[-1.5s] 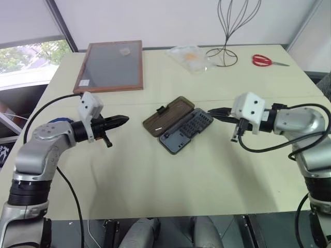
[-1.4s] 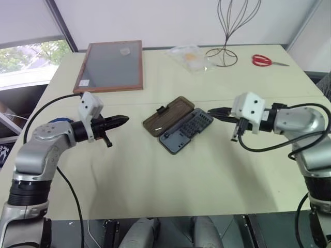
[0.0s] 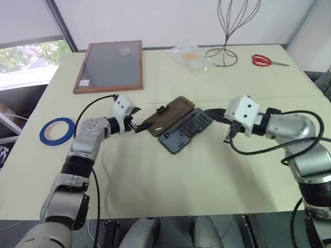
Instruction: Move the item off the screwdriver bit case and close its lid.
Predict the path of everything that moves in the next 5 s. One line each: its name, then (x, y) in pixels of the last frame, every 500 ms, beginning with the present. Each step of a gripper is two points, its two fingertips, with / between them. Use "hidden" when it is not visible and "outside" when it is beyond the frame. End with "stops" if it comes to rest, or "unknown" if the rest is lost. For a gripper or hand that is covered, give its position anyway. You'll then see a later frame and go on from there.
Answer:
screwdriver bit case with brown lid: (177, 124) (175, 124) (175, 130) (180, 145) (186, 152) (186, 152) (184, 152) stops
left gripper: (141, 109)/(154, 123) (147, 111)/(152, 118) (153, 118)/(153, 119) (160, 126)/(160, 127) (167, 128)/(167, 130) (165, 125)/(167, 132) (156, 114)/(164, 129) (148, 123)/(159, 140) (147, 127)/(159, 144) (152, 137)/(159, 150) (161, 154)/(162, 158)
right gripper: (204, 111)/(204, 112) (203, 112)/(203, 113) (203, 112)/(203, 113) (203, 111)/(203, 112) (203, 111)/(203, 113) (203, 111)/(203, 113) (202, 113)/(202, 115) (197, 115)/(197, 117) (196, 111)/(196, 127) (195, 108)/(196, 133) (192, 110)/(193, 133)

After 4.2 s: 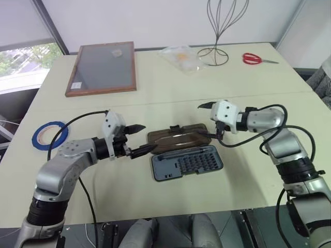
screwdriver bit case with brown lid: (184, 152) (184, 152) (183, 152) (183, 152) (183, 152) (182, 152) (180, 152) (177, 152) (174, 143) (173, 141) (172, 141)
left gripper: (146, 127)/(158, 145) (155, 144)/(161, 153) (164, 159)/(164, 161) (169, 165)/(169, 167) (170, 165)/(169, 167) (169, 164)/(169, 167) (169, 164)/(169, 166) (169, 163)/(168, 165) (163, 147)/(163, 149) (152, 107)/(152, 109) (145, 106)/(145, 108)
right gripper: (198, 107)/(197, 133) (194, 109)/(195, 133) (191, 110)/(193, 133) (189, 109)/(190, 131) (182, 115)/(186, 134) (181, 120)/(184, 133) (180, 124)/(183, 131) (179, 127)/(181, 131) (179, 117)/(180, 120) (178, 113)/(179, 116) (177, 113)/(178, 116)

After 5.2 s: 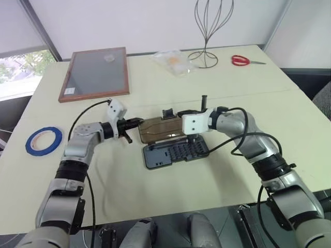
screwdriver bit case with brown lid: (172, 141) (173, 144) (174, 146) (176, 148) (180, 152) (183, 155) stops
left gripper: (144, 120)/(144, 121) (149, 124)/(149, 126) (152, 127)/(152, 128) (156, 130)/(156, 131) (162, 140)/(161, 142) (167, 150)/(167, 152) (168, 137)/(168, 138) (171, 133)/(171, 135) (178, 138)/(178, 139) (182, 144)/(181, 145) (180, 143)/(179, 145)
right gripper: (177, 113)/(178, 116) (185, 102)/(182, 114) (194, 88)/(186, 110) (205, 79)/(193, 106) (205, 88)/(194, 114) (205, 97)/(195, 122) (201, 112)/(195, 132) (197, 143)/(198, 149) (196, 170)/(197, 171) (188, 167)/(189, 169) (187, 166)/(187, 168)

